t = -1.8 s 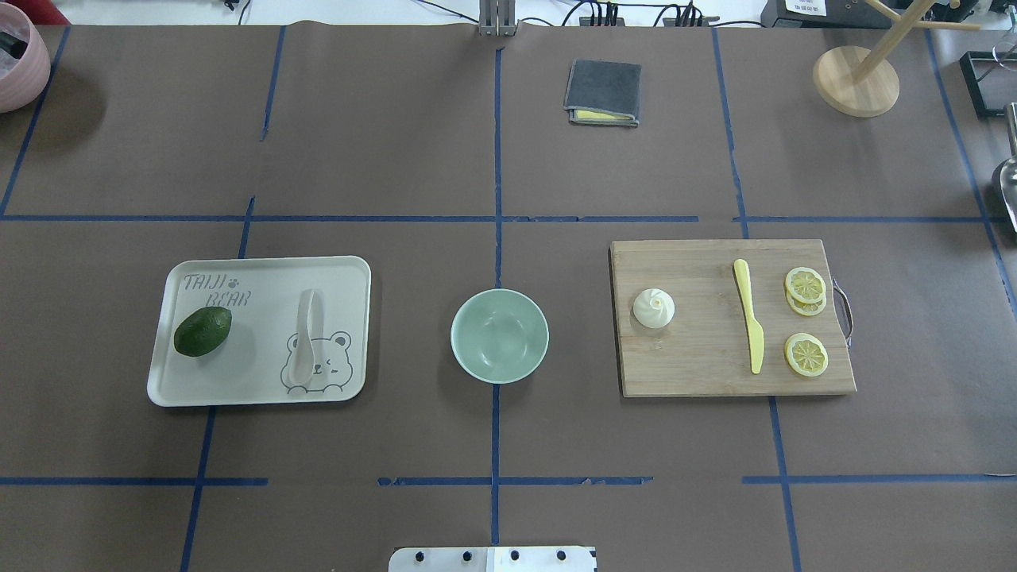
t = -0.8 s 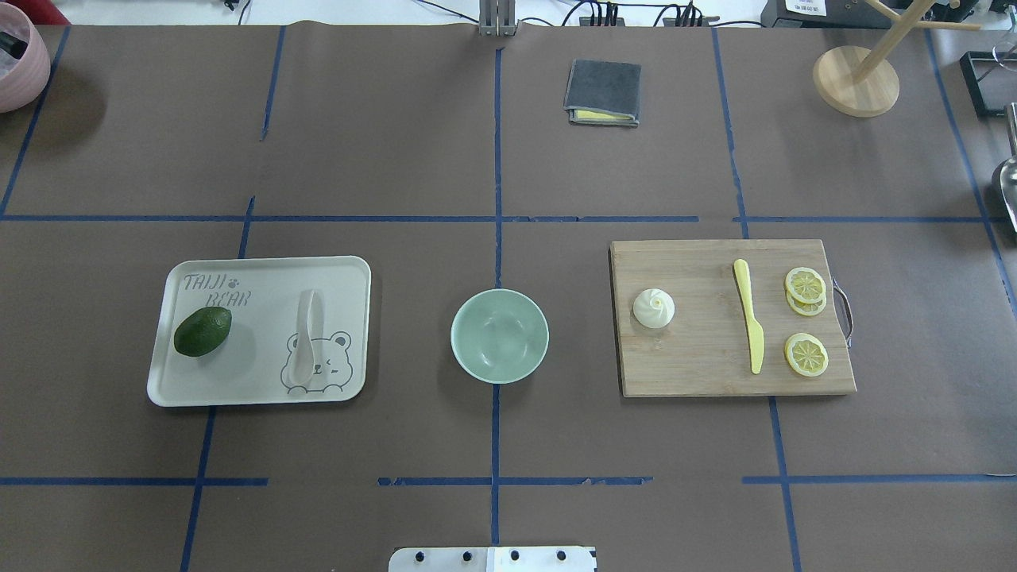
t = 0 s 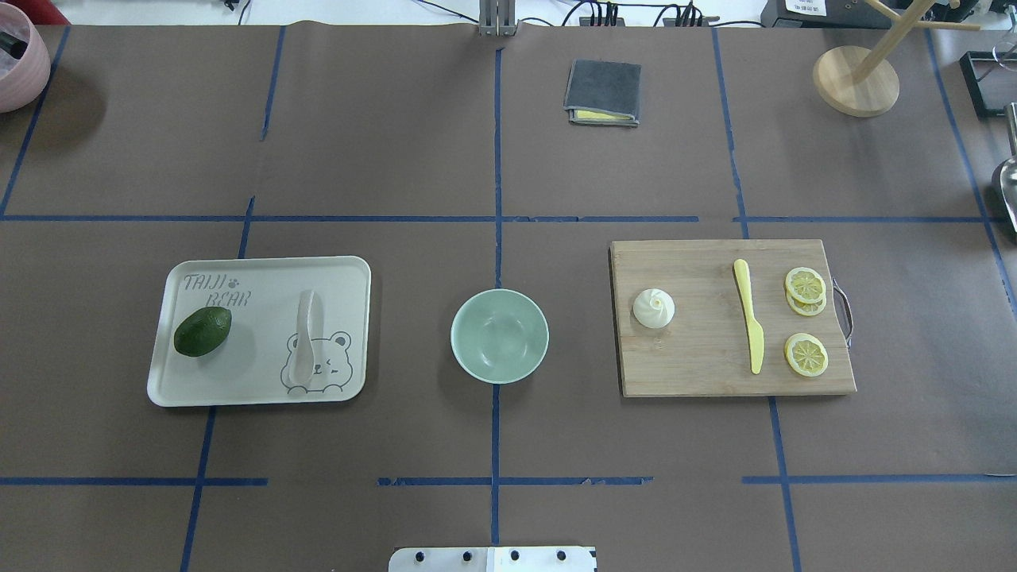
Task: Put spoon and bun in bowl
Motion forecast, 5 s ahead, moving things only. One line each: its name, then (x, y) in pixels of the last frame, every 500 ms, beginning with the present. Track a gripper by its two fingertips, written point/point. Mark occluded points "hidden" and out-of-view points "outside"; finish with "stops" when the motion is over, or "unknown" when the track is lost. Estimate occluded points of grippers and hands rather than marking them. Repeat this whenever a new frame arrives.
robot's left gripper: outside (36, 107)/(92, 128) (167, 206)/(227, 213) (253, 267)/(310, 266) (275, 293)/(325, 291) (283, 304)/(329, 303) (289, 313)/(332, 313) (302, 316)/(325, 316) (322, 311)/(323, 311) (344, 302)/(345, 302) (310, 307)/(339, 307)

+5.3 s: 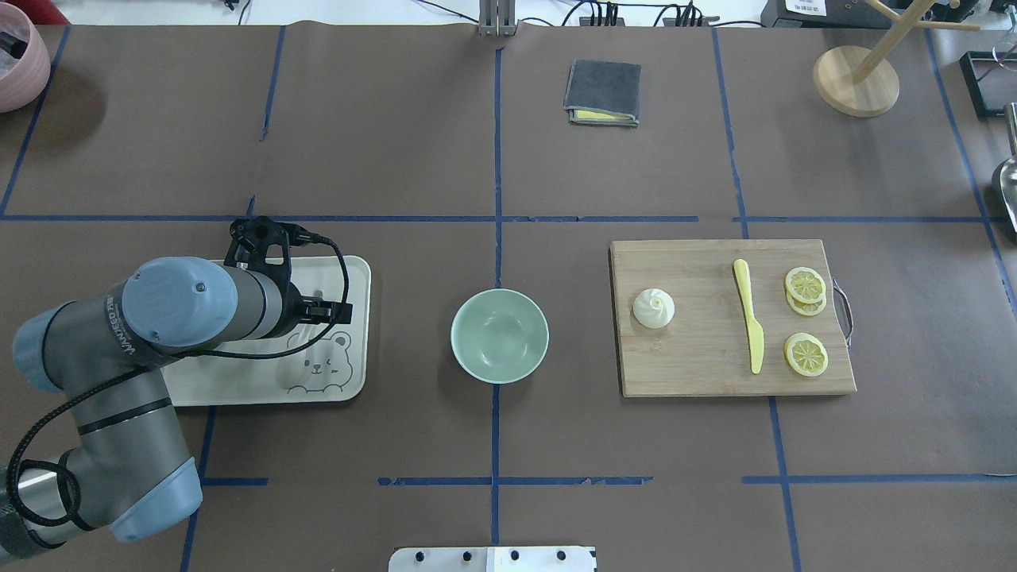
white ceramic spoon: (300, 340) (300, 340) (305, 341) (311, 342) (309, 339) (310, 334) (357, 322) (455, 306) (494, 315) stops
robot's left gripper: (285, 307)/(339, 313) (268, 315)/(324, 325) (276, 322)/(319, 330) (282, 337)/(325, 346) (292, 341)/(319, 347) (301, 336)/(316, 340) (341, 324)/(358, 326) (448, 303)/(465, 300) (484, 315)/(501, 311) (458, 322)/(500, 312) (347, 259)/(413, 266)

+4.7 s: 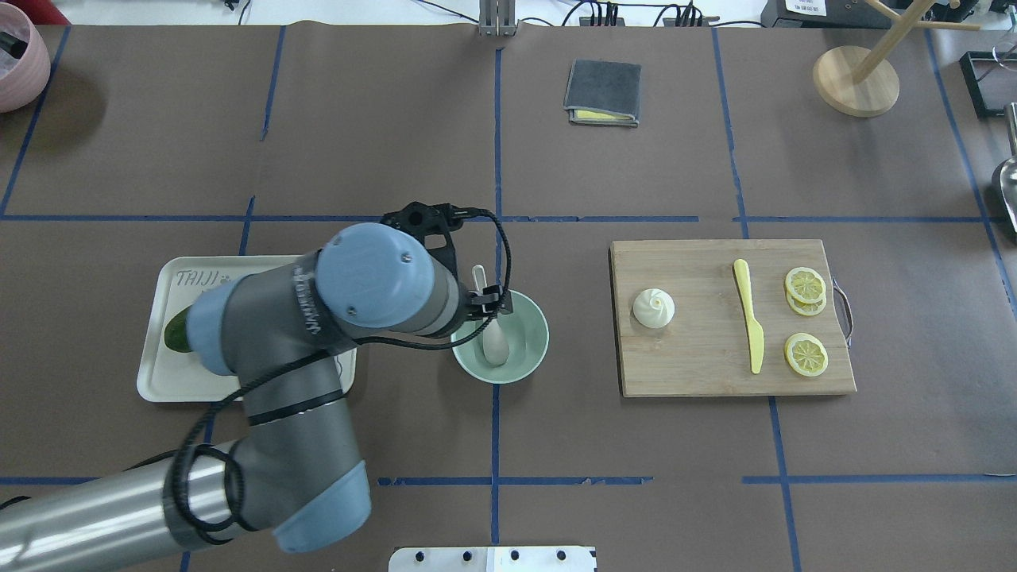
white steamed bun: (653, 308) (653, 308) (653, 308) (653, 308) (653, 308) (653, 308) (653, 308) (642, 308) (591, 294) (536, 320) (521, 336)
robot's left gripper: (435, 319)/(489, 311) (284, 214)/(348, 231) outside/(38, 134) outside outside outside outside outside outside stops
robot's right gripper: outside outside (982, 160)/outside (900, 175)/(954, 157) (726, 243)/(788, 227) (651, 309)/(708, 295) (628, 320)/(673, 308) (639, 316)/(649, 313) (592, 299)/(598, 298) (526, 301)/(531, 301) (490, 315)/(543, 309)

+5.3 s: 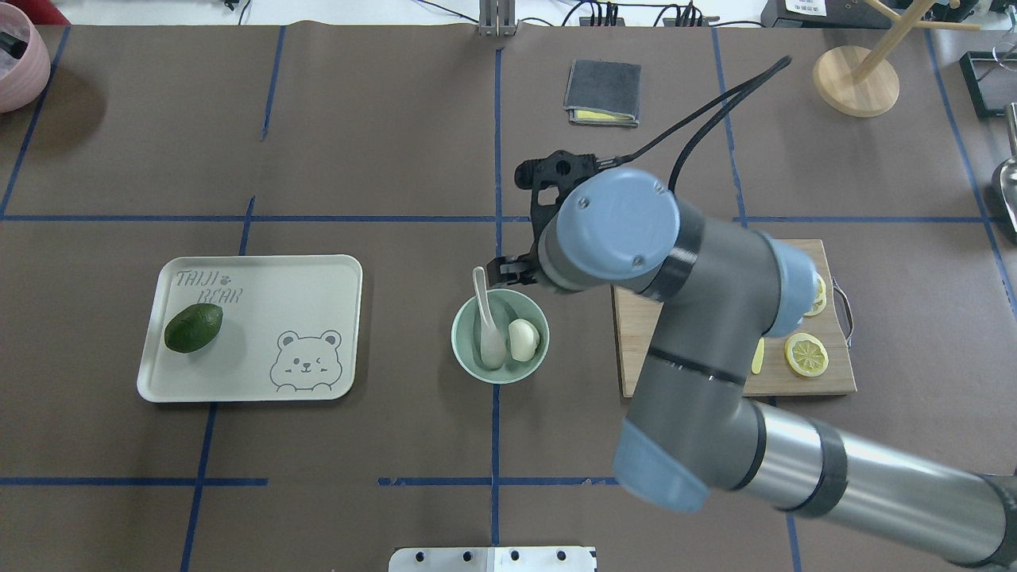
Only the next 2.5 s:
robot's right gripper: (515, 275)/(580, 266) (702, 165)/(763, 142) (930, 143)/(987, 111) outside outside outside

